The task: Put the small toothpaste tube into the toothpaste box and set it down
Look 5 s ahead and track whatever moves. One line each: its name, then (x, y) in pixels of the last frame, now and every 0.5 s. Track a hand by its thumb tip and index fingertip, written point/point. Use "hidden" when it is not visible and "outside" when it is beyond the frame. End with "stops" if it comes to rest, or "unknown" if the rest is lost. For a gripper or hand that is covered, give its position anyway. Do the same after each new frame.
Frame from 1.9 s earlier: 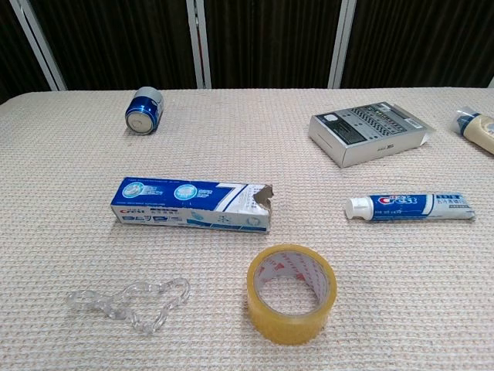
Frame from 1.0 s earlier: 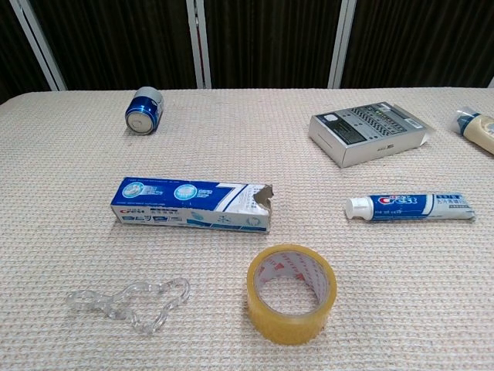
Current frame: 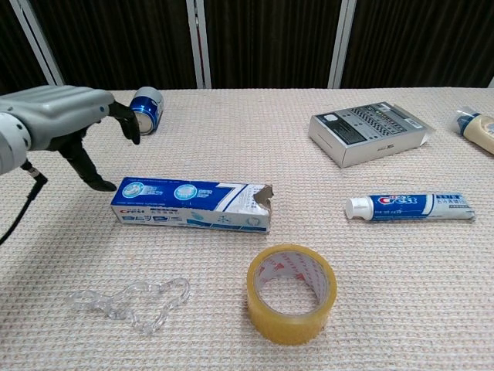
blue and white toothpaste box: (193, 205) (193, 205) (193, 205) (193, 205) (196, 202) (200, 200) (194, 167) (167, 107) (145, 63) (142, 56) (151, 36)
left robot hand: (114, 188)/(137, 142) (151, 208)/(173, 163) (162, 221)/(183, 178) (163, 220)/(181, 181) (168, 213)/(182, 180) (173, 211)/(185, 180) (168, 182)/(174, 149) (138, 127)/(136, 88) (114, 87)/(108, 44) (111, 81)/(105, 37) (122, 67)/(115, 25)
right robot hand: outside outside outside outside outside outside outside outside (488, 197)/(452, 147) (475, 214)/(443, 168) (461, 221)/(432, 181)

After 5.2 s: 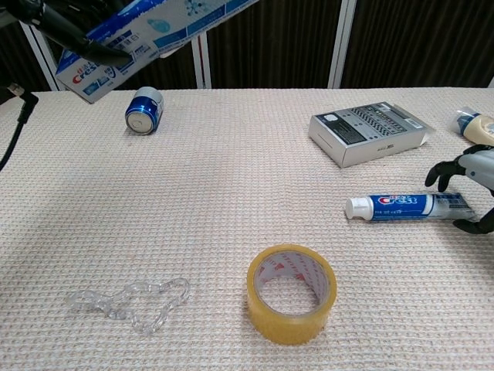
blue and white toothpaste box: (158, 23) (162, 24) (157, 26) (153, 35) (165, 58) (188, 87) (207, 108) (243, 118) (270, 121) (286, 128) (296, 130)
small Crest toothpaste tube: (410, 207) (410, 208) (410, 210) (414, 197) (443, 143) (485, 70) (479, 10) (438, 2) (418, 8) (408, 8) (393, 14)
left robot hand: (130, 59)/(123, 19) (143, 57)/(134, 18) (142, 55)/(132, 19) (137, 66)/(127, 30) (147, 94)/(137, 58) (164, 129)/(156, 92) (185, 152)/(177, 116) (219, 161)/(210, 127) (243, 164)/(234, 129) (255, 171)/(247, 134) (264, 171)/(256, 134)
right robot hand: (455, 223)/(427, 185) (455, 223)/(430, 188) (452, 224)/(434, 197) (452, 209)/(442, 187) outside outside outside outside outside outside outside

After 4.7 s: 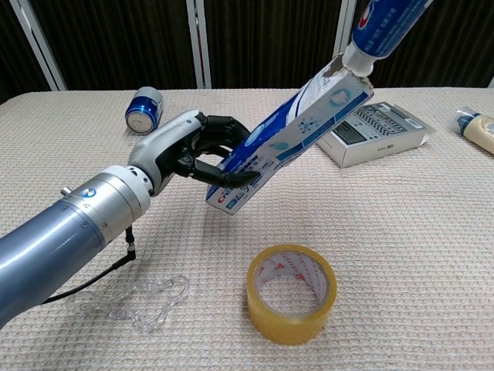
blue and white toothpaste box: (292, 133) (299, 128) (316, 118) (332, 110) (340, 127) (327, 107) (223, 25) (57, 23) (12, 49) (13, 51) (5, 64)
small Crest toothpaste tube: (401, 6) (388, 19) (370, 43) (389, 54) (398, 111) (399, 107) hidden hidden hidden hidden hidden
left robot hand: (259, 175)/(252, 138) (266, 169)/(259, 131) (279, 161)/(270, 123) (291, 158)/(280, 119) (298, 157)/(289, 119) (284, 121)/(274, 84) (195, 22)/(196, 15) (63, 0)/(113, 0) (7, 3)/(66, 0) (0, 4)/(64, 0) (0, 7)/(35, 0)

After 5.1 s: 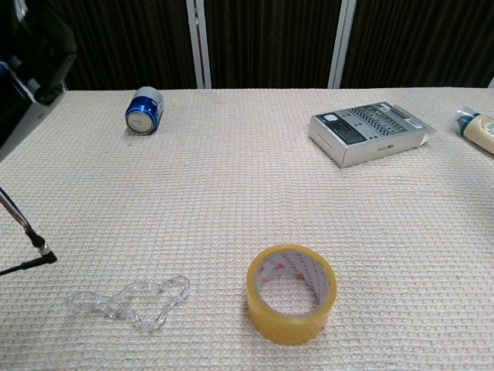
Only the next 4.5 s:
blue and white toothpaste box: (2, 68) (5, 56) (8, 38) (99, 47) (126, 90) (139, 162) (149, 205) (161, 210) (167, 208) (167, 208)
left robot hand: (0, 8)/(27, 0) (0, 0)/(27, 0) (0, 13)/(33, 3) (53, 52)/(63, 33) (82, 97)/(76, 77) (108, 166)/(110, 142) (123, 209)/(130, 183) (130, 209)/(141, 167) (61, 188)/(83, 127) outside

